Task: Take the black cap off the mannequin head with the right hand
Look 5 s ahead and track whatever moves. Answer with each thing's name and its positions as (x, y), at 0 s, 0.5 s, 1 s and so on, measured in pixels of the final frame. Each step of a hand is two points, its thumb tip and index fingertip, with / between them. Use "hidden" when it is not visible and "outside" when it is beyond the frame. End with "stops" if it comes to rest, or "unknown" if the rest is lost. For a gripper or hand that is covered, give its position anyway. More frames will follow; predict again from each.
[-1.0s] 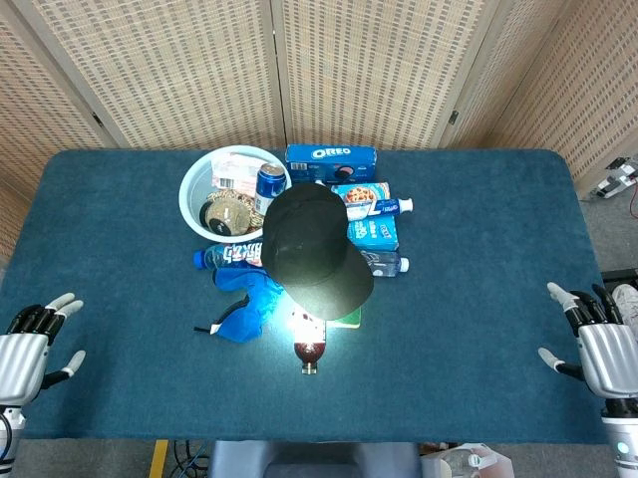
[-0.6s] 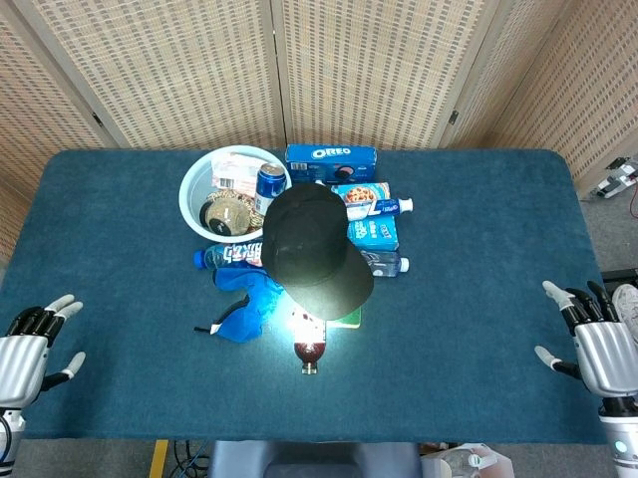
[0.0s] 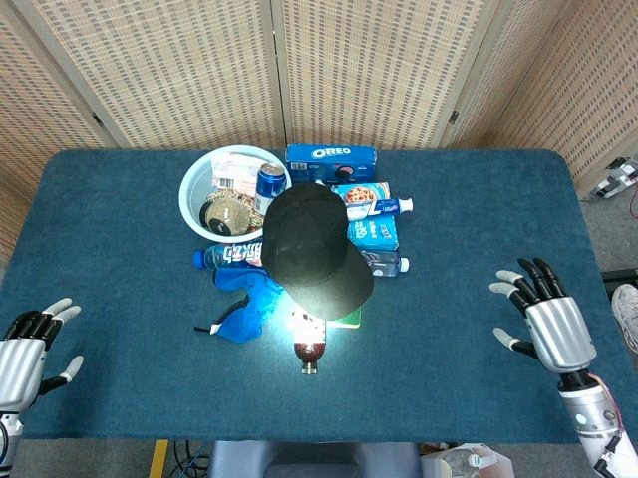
black cap: (314, 250) (314, 250) (314, 250) (314, 250) (314, 250) (310, 249) (310, 247) (312, 245) (310, 239) (304, 227) (297, 208)
right robot hand: (494, 330)/(490, 287) (439, 314)/(428, 273) (396, 306)/(382, 267) (372, 304)/(359, 271) (362, 301)/(351, 270) (355, 299)/(342, 271) (352, 297)/(337, 269) (354, 294)/(339, 268) (352, 276)/(340, 253) (343, 249)/(332, 230) (336, 222)/(324, 206)

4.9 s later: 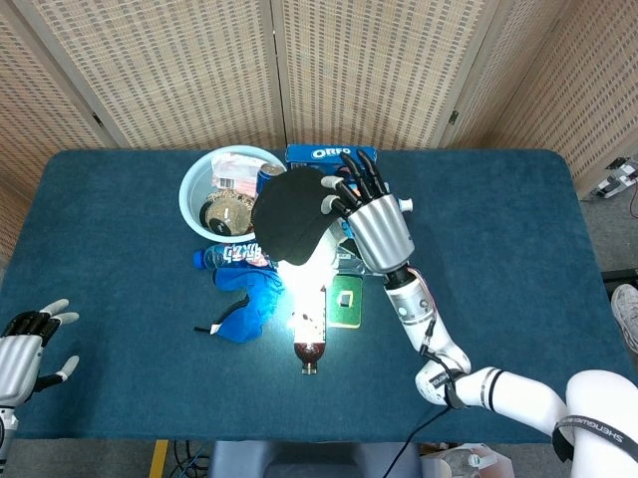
black cap: (298, 213) (297, 184) (315, 155) (363, 140) (376, 154) (372, 161) (372, 182) (370, 207) (386, 217) (397, 218) (401, 217)
right robot hand: (337, 227)/(324, 212) (335, 198)/(326, 181) (350, 160)/(346, 149) (398, 144)/(394, 133) (408, 155)/(404, 146) (397, 167)/(393, 159) (397, 204)/(392, 192) (398, 240)/(389, 219) (404, 265)/(392, 218) (425, 274)/(413, 215) (466, 286)/(459, 228)

